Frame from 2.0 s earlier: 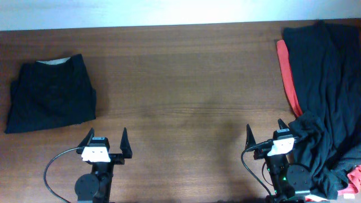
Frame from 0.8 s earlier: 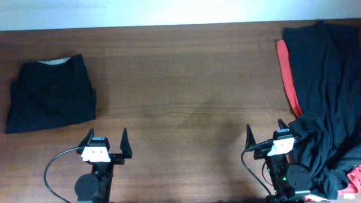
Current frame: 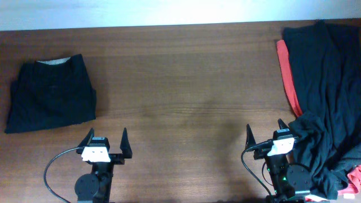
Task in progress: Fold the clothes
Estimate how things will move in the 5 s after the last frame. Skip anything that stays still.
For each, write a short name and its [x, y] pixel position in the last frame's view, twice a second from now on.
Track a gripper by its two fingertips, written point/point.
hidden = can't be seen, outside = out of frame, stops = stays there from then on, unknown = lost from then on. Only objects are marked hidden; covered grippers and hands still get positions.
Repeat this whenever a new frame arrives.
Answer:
dark green T-shirt with white lettering: [326, 106] [326, 106] [326, 106] [326, 106] [326, 106] [326, 106] [326, 106] [326, 106] [326, 106] [326, 103] [327, 90]
robot's left gripper: [94, 129]/[124, 129] [94, 129]/[124, 129] [95, 132]/[125, 132] [92, 124]/[123, 124] [91, 117]/[123, 116] stops
robot's right gripper: [248, 126]/[278, 120] [248, 126]/[278, 120] [249, 127]/[278, 122] [253, 119]/[282, 116] [246, 106]/[274, 105] [279, 118]/[303, 126] [288, 129]/[303, 135] [290, 129]/[302, 135] [291, 133]/[301, 137] [298, 133]/[298, 133] [331, 81]/[331, 81]

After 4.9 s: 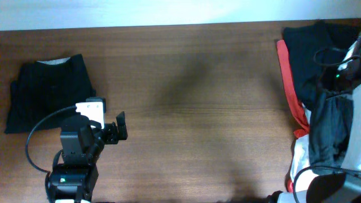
dark green T-shirt with white lettering: [327, 91] [326, 83] [275, 98] [259, 104] [255, 106] [255, 106] [249, 102] [192, 87] [178, 83] stops
robot's left gripper: [91, 115]/[122, 115] [91, 115]/[122, 114] [91, 115]/[122, 114] [97, 113]/[127, 114] [142, 127]/[163, 126] [175, 139]/[190, 134] [160, 119]/[160, 119] [82, 72]/[103, 58] [139, 129]/[161, 117] [167, 151]/[187, 139] [182, 139]/[189, 134]
robot's right gripper: [329, 85]/[329, 86] [301, 34]/[302, 34] [213, 69]/[213, 69] [223, 71]/[252, 61] [263, 72]/[295, 72] [263, 72]/[295, 73] [263, 73]/[295, 74] stops

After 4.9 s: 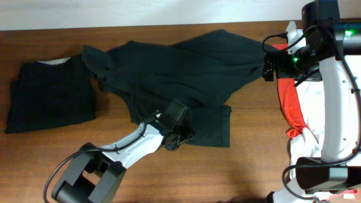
dark green T-shirt with white lettering: [178, 83] [178, 84] [166, 95] [164, 97] [164, 97] [164, 94] [167, 82] [185, 71] [184, 76] [192, 45] [193, 52]
robot's left gripper: [180, 142]/[193, 134] [163, 134]/[163, 134] [105, 142]/[105, 142] [100, 145]/[100, 145] [100, 145]/[100, 145] [100, 145]/[100, 145] [97, 124]/[97, 124] [61, 44]/[61, 44] [53, 30]/[53, 30] outside outside
robot's right gripper: [263, 75]/[296, 76] [263, 75]/[296, 76] [264, 79]/[296, 83] [253, 99]/[273, 104] [252, 100]/[268, 105] [255, 98]/[263, 101] [277, 87]/[278, 87] [324, 47]/[324, 47] [344, 31]/[344, 31] outside outside

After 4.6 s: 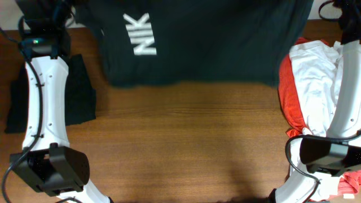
dark green T-shirt with white lettering: [195, 37] [193, 56] [191, 74] [188, 92] [186, 96] [187, 88] [188, 83] stops
robot's left gripper: outside [62, 10]/[62, 10] [118, 114]/[118, 114] [89, 143]/[89, 143] [92, 122]/[92, 122] [100, 99]/[100, 99] [110, 87]/[110, 87] [105, 87]/[112, 84] [136, 94]/[145, 94] [156, 114]/[164, 116] [155, 110]/[155, 110]
robot's right gripper: outside [327, 12]/[327, 12] [291, 102]/[291, 102] [291, 135]/[291, 135] [289, 119]/[290, 119] [287, 88]/[287, 89] [278, 86]/[279, 86] [274, 93]/[281, 95] [269, 113]/[271, 114] [274, 119]/[274, 119] [274, 119]/[275, 119]

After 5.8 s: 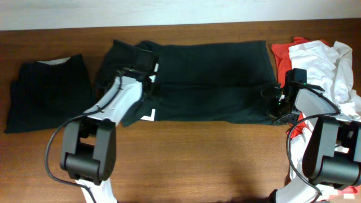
folded navy garment: [51, 95] [51, 95] [51, 95] [51, 95] [51, 95] [50, 95] [43, 95] [35, 96] stops
robot's left gripper: [141, 91]/[153, 93] [114, 102]/[125, 100] [118, 107]/[124, 106] [115, 109]/[122, 107] [117, 87]/[117, 87] [91, 101]/[100, 97] [98, 102]/[99, 102] [81, 103]/[84, 101] [101, 113]/[108, 111] [103, 115]/[110, 113] [95, 106]/[95, 106]
robot's right gripper: [275, 119]/[275, 119] [275, 119]/[275, 119] [275, 120]/[275, 120] [275, 120]/[275, 120] [275, 120]/[275, 120] [275, 121]/[276, 121] [275, 122]/[276, 122] [275, 123]/[278, 124] stops

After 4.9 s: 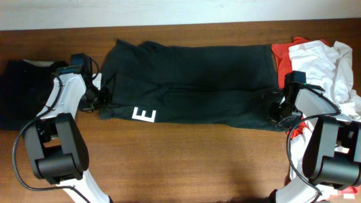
dark green T-shirt with white lettering: [191, 85] [186, 95] [185, 109] [185, 109] [185, 109] [185, 109] [185, 109] [185, 109] [185, 109] [185, 111] [185, 118]
robot's left gripper: [102, 108]/[102, 108] [89, 130]/[89, 130] [82, 146]/[82, 146] [90, 76]/[105, 73] [108, 64]/[122, 63] [107, 65]/[120, 63] [114, 68]/[114, 68] [116, 77]/[116, 77] [117, 77]/[117, 77] [115, 77]/[115, 77] [102, 90]/[102, 90]
robot's right gripper: [275, 125]/[278, 126] [275, 132]/[277, 133] [271, 144]/[275, 146] [274, 106]/[292, 113] [272, 106]/[290, 113] [271, 106]/[290, 113] [271, 98]/[290, 105] [252, 62]/[269, 65] [251, 60]/[259, 62] [266, 72]/[266, 72] [278, 85]/[278, 85]

